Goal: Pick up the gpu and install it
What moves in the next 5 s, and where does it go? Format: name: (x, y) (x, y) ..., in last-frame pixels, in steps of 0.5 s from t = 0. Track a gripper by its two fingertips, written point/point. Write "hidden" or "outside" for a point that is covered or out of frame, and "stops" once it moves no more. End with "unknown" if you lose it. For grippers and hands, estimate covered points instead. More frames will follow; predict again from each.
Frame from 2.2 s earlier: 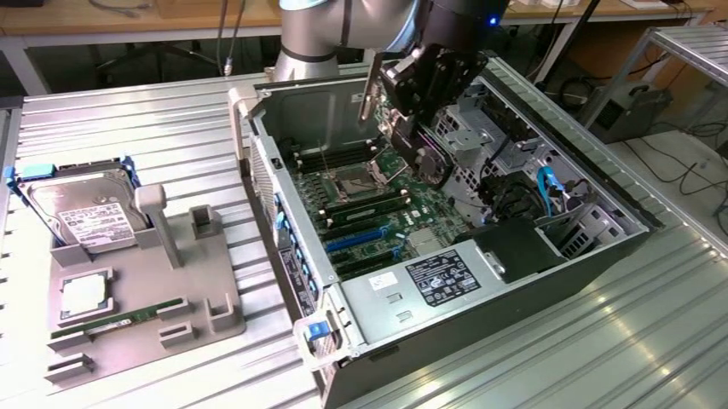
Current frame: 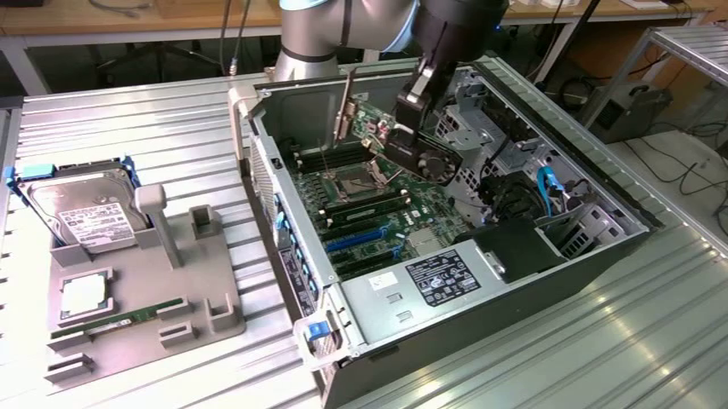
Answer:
graphics card with black cooler: (398, 141) (397, 142) (397, 144) (396, 146) (395, 147) (394, 150) (392, 153) (391, 157) (389, 161) (386, 166) (382, 173)
gripper: (412, 136)/(406, 143) (410, 137)/(406, 145) (409, 139)/(406, 147) (408, 140)/(406, 149) (407, 141)/(406, 150) (406, 143)/(407, 152) (405, 145)/(407, 154) (403, 146)/(407, 156) (403, 149)/(408, 158) (400, 152)/(406, 161) (391, 157)/(397, 166)

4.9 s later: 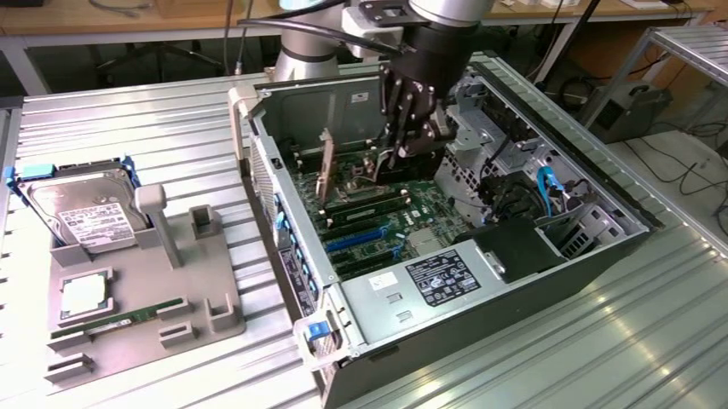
graphics card with black cooler: (382, 172) (379, 181) (377, 188) (375, 193) (373, 198) (371, 202) (369, 206) (368, 210) (366, 214) stops
gripper: (393, 156)/(398, 165) (388, 164)/(394, 174) (389, 174)/(395, 184) (388, 179)/(394, 189) (386, 186)/(392, 195) (384, 191)/(389, 200) (381, 197)/(386, 206) (378, 200)/(383, 210) (375, 204)/(380, 214) (372, 208)/(378, 218) (369, 211)/(374, 220)

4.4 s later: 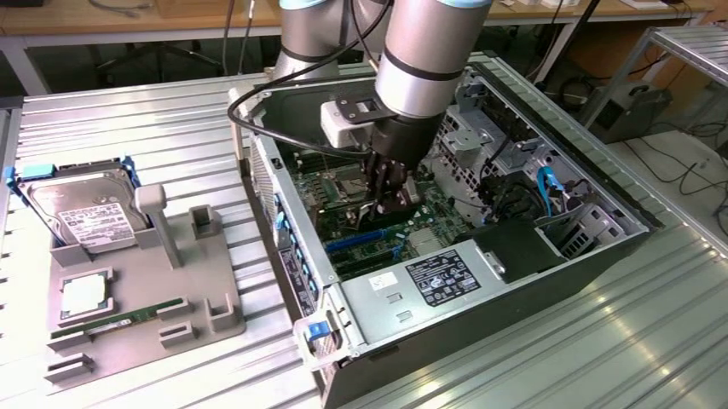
gripper: (373, 208)/(378, 217) (370, 210)/(375, 220) (367, 212)/(372, 222) (365, 214)/(370, 224) stops

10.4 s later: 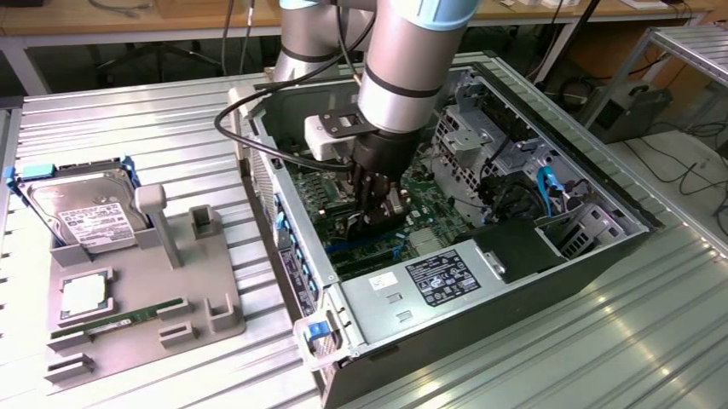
gripper: (358, 219)/(363, 228) (357, 219)/(361, 229) (356, 212)/(365, 229) (358, 201)/(367, 218) (361, 201)/(364, 207) (359, 206)/(359, 207) (356, 212)/(356, 212) (355, 216)/(355, 216) (354, 219)/(354, 219) (355, 214)/(355, 215) (357, 202)/(358, 203)

